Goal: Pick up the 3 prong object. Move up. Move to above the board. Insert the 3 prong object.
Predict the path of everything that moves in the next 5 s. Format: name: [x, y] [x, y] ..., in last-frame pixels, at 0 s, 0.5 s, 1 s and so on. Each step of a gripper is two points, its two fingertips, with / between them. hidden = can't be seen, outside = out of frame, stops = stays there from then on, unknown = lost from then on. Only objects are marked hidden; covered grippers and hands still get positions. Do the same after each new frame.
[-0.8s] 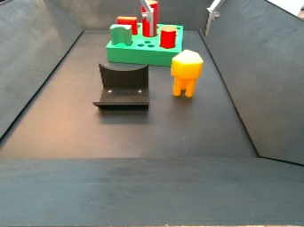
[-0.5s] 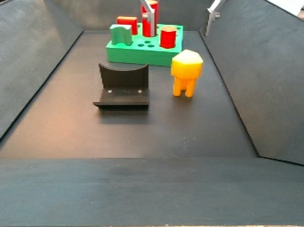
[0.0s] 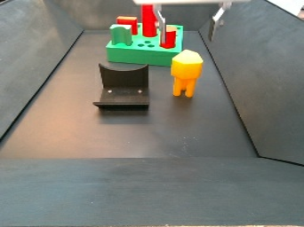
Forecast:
orange three-prong object: [186, 72] [186, 72] [186, 72] [186, 72] [188, 71] [190, 69] [189, 65] [192, 46] [193, 23] hidden hidden
gripper: [166, 42]/[207, 41] [169, 57]/[207, 55] [169, 65]/[204, 63] [169, 75]/[202, 72] [177, 72]/[192, 72] [180, 71]/[195, 70] [178, 69]/[194, 68] [181, 48]/[198, 48] [181, 22]/[200, 23] outside outside

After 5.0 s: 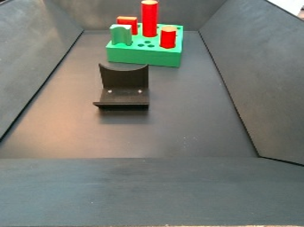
orange three-prong object: hidden hidden hidden hidden hidden hidden [152, 1] [144, 8] [141, 18] [144, 24] [146, 26]
gripper: outside outside outside outside outside outside outside [137, 4]/[150, 4] [132, 20]/[145, 20] [137, 24]/[149, 24] [138, 25]/[150, 25]

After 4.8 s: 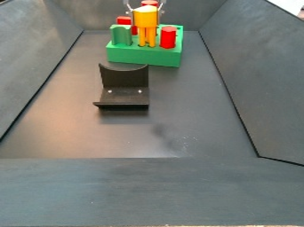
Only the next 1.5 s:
orange three-prong object: [146, 25] [146, 28] [146, 31] [146, 34]
gripper: [139, 24]/[151, 24] [137, 28]/[149, 28] [137, 36]/[149, 35] [140, 36]/[151, 35]

